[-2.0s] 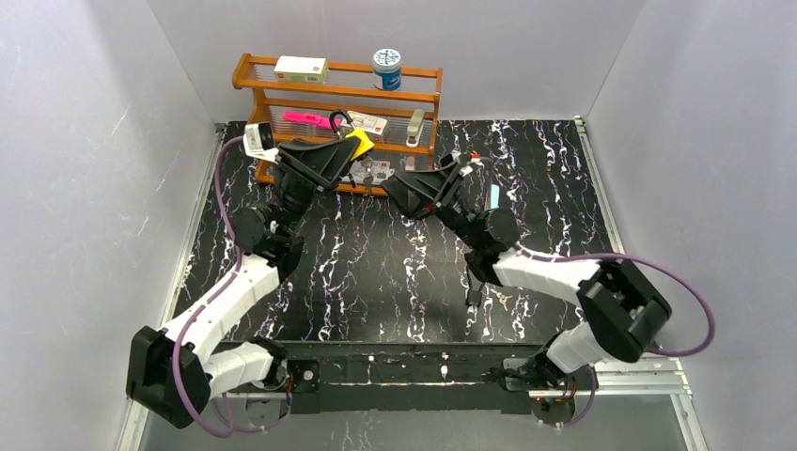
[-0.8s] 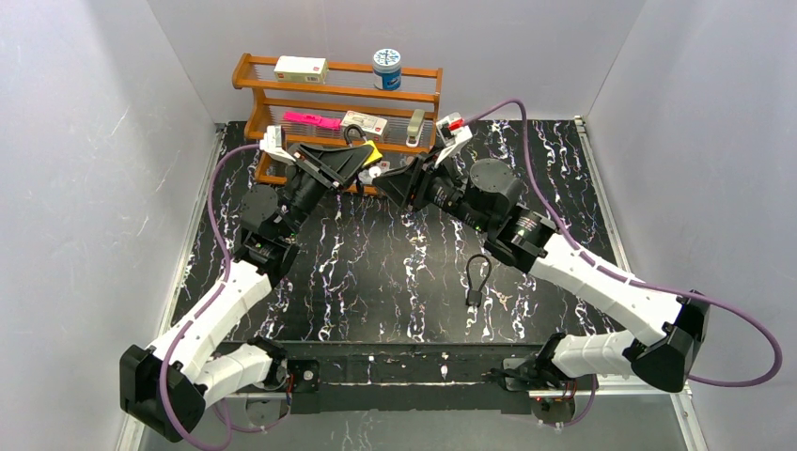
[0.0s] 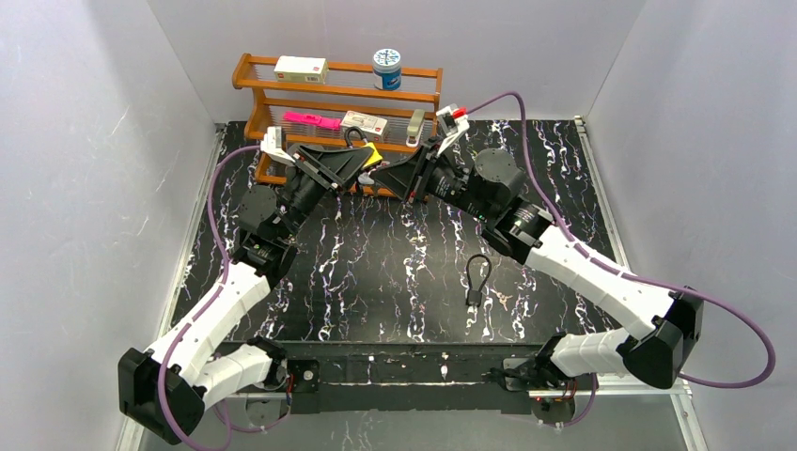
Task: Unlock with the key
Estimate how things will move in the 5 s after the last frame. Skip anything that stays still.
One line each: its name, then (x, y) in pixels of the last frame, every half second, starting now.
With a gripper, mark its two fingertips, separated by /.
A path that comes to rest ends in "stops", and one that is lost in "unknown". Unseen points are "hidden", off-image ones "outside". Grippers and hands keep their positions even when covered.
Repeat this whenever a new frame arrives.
yellow padlock: (365, 150) (360, 147) (357, 159) (350, 163) (345, 167) stops
bunch of silver keys: (366, 179) (361, 177) (367, 181) (360, 182) (354, 185) (352, 187) (351, 189) hidden hidden hidden hidden
robot's left gripper: (372, 151)/(372, 147) (367, 149)/(367, 145) (360, 160)/(362, 154) (350, 164)/(353, 158) (345, 169)/(348, 161) (345, 171)/(348, 163) (346, 172)/(349, 164) (347, 175)/(349, 167) (346, 174)/(349, 166) (350, 172)/(351, 165) (353, 174)/(355, 168)
robot's right gripper: (371, 172)/(373, 171) (369, 167)/(369, 167) (379, 166)/(379, 166) (371, 179)/(380, 169) (355, 195)/(364, 182) (348, 201)/(354, 188) (345, 197)/(351, 185) (348, 190)/(350, 186) (352, 184)/(352, 184) (355, 182)/(355, 182) (361, 185)/(361, 185)

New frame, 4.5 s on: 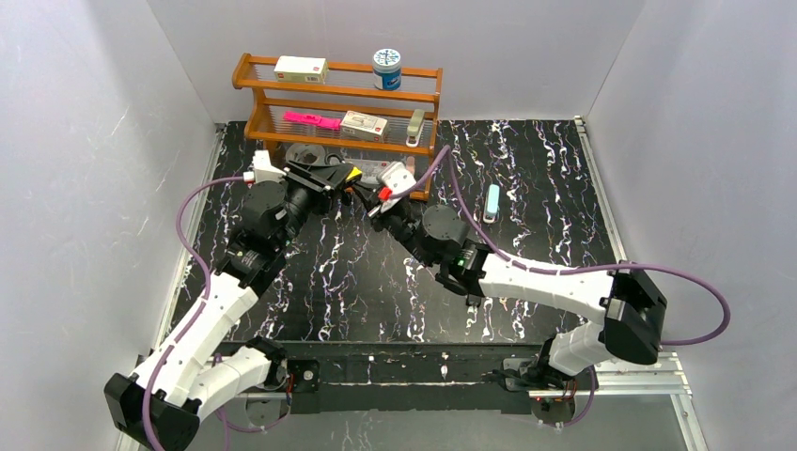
yellow padlock: (346, 171) (347, 170) (348, 170) (349, 169) (356, 164) (363, 162) (366, 165) (370, 168) (366, 169) (362, 169) (358, 169)
bunch of silver keys: hidden hidden hidden (359, 188) (365, 187) (370, 190) (372, 193) (374, 195) (372, 196) stops
robot's left gripper: (350, 172)/(351, 165) (354, 174)/(355, 167) (351, 168)/(351, 161) (351, 170)/(351, 164) (356, 168)/(357, 162) (370, 165)/(370, 163) (376, 169)/(376, 169) (375, 168)/(376, 168) (374, 167)/(374, 167) (370, 170)/(370, 171) (361, 173)/(362, 172)
robot's right gripper: (355, 182)/(355, 182) (362, 184)/(362, 184) (377, 167)/(380, 167) (367, 182)/(376, 170) (364, 199)/(372, 181) (396, 181)/(404, 174) (387, 196)/(388, 189) (378, 192)/(378, 190) (370, 195)/(370, 195) (368, 194)/(368, 194) (360, 192)/(360, 192)

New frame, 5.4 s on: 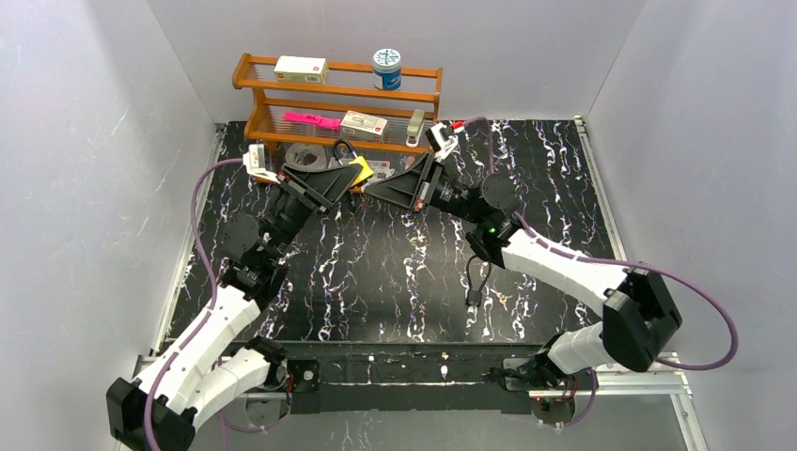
bunch of silver keys: (366, 188) (378, 175) (381, 181) (379, 183) (379, 185) (378, 186) stops
robot's right gripper: (366, 185)/(366, 185) (389, 163)/(386, 164) (409, 170)/(417, 158) (375, 200)/(383, 184) (381, 201)/(392, 180) (375, 197)/(381, 183) (374, 192)/(378, 183) (371, 194)/(373, 190) (368, 194)/(373, 183) (372, 186)/(372, 186) (372, 178)/(372, 178)

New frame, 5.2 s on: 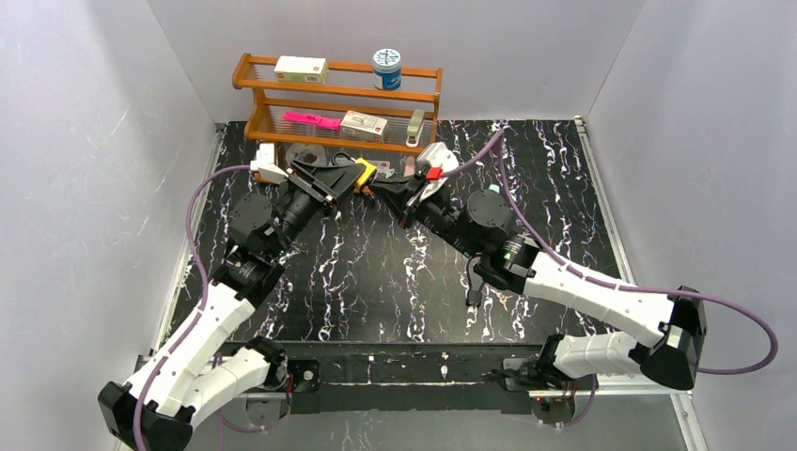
yellow padlock: (357, 169) (357, 168) (362, 175) (372, 194) (382, 223) (384, 233) (383, 237) (383, 241) (384, 243) (381, 230) (374, 214)
bunch of silver keys: (374, 188) (376, 184) (379, 194) (384, 217) (389, 247) (389, 258) (387, 262) (385, 266) (383, 269) (380, 256) (372, 237)
robot's left gripper: (364, 169)/(365, 164) (365, 170)/(365, 166) (365, 168)/(365, 164) (382, 192)/(385, 196) (390, 223)/(392, 233) (391, 231)/(392, 241) (390, 235)/(391, 245) (390, 243)/(392, 253) (390, 245)/(391, 254) (384, 226)/(388, 233) (371, 211)/(378, 218)
robot's right gripper: (373, 181)/(373, 181) (382, 173)/(382, 173) (382, 178)/(391, 172) (392, 207)/(403, 188) (392, 223)/(399, 205) (382, 218)/(383, 212) (375, 221)/(375, 218) (383, 226)/(383, 226) (387, 228)/(387, 228) (386, 207)/(386, 207) (379, 192)/(379, 192)

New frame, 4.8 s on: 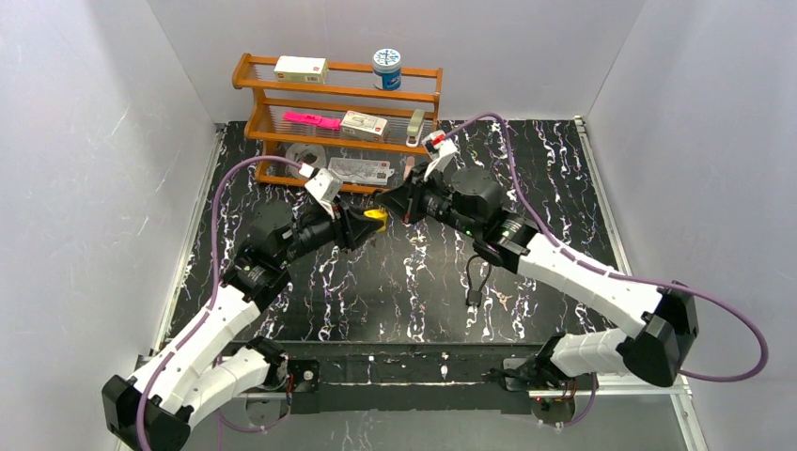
yellow padlock: (376, 214) (370, 213) (393, 246) (391, 243) (388, 236) (371, 239) (353, 242) (332, 236) (322, 232) (320, 232) hidden
bunch of silver keys: (375, 238) (366, 237) (380, 265) (375, 264) (370, 260) (362, 257) (353, 255) (339, 252) (332, 245) stops
robot's left gripper: (375, 214)/(382, 220) (366, 216)/(373, 223) (390, 247)/(393, 256) (392, 252)/(394, 260) (382, 236)/(387, 244) (369, 230)/(376, 233) (347, 236)/(355, 233) (328, 232)/(335, 228) (312, 231)/(327, 221) (282, 218)/(312, 202) (298, 237)/(328, 223)
robot's right gripper: (381, 193)/(381, 193) (381, 184)/(399, 187) (401, 192)/(411, 186) (405, 237)/(408, 235) (410, 247)/(413, 244) (411, 227)/(422, 222) (417, 229)/(429, 226) (418, 234)/(431, 233) (426, 236)/(440, 236) (460, 228)/(478, 231) (472, 255)/(495, 261)

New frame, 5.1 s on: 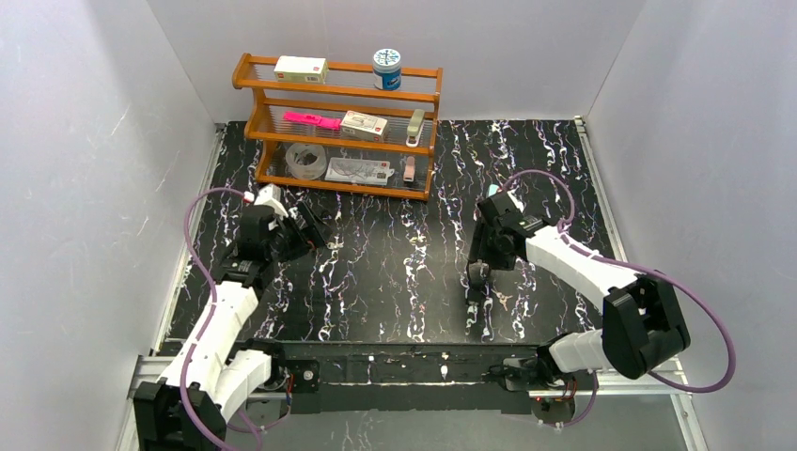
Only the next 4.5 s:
small single key: (503, 300) (503, 300) (503, 300) (503, 300) hidden hidden (424, 239) (421, 232) stops
robot's left gripper: (304, 242)/(332, 229) (322, 249)/(343, 235) (324, 254)/(345, 239) (326, 253)/(347, 239) (344, 253)/(364, 241) (391, 264)/(410, 255) (415, 248)/(422, 243) (412, 236)/(420, 230) (422, 237)/(424, 235) (423, 237)/(425, 233)
robot's right gripper: (472, 261)/(492, 266) (479, 288)/(494, 293) (496, 287)/(511, 294) (503, 294)/(505, 295) (499, 277)/(499, 277) (468, 256)/(468, 256) (428, 235)/(428, 235) stops

